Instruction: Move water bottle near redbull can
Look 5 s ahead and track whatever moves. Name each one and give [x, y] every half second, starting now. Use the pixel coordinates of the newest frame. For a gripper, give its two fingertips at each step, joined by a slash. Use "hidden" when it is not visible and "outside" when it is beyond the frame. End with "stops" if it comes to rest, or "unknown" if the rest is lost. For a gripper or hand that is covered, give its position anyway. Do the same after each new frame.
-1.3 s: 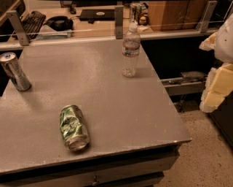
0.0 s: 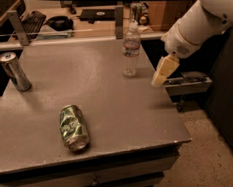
clear plastic water bottle: [131, 51] [131, 51] [131, 51] [131, 51] [129, 49] [124, 45] [118, 41] [111, 37] [92, 38] [70, 46] [54, 53]
robot gripper with yellow fingers: [155, 85]/[162, 39] [145, 79]/[154, 38] [135, 72]/[146, 37] [125, 68]/[137, 39] [120, 62]/[127, 42] [116, 54]/[119, 41] [110, 51]/[113, 38] [104, 48]/[107, 34] [85, 49]/[88, 35] [63, 55]/[66, 41] [47, 61]/[50, 48]

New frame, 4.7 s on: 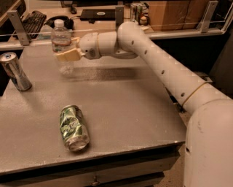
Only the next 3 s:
clear plastic water bottle: [63, 49] [50, 55] [38, 60] [34, 62] stops
robot gripper with yellow fingers: [56, 57]/[59, 43] [43, 64]/[46, 50] [31, 69]/[35, 55] [27, 71]/[30, 57] [24, 72]/[28, 58] [31, 78]/[40, 48] [49, 76]/[59, 37]

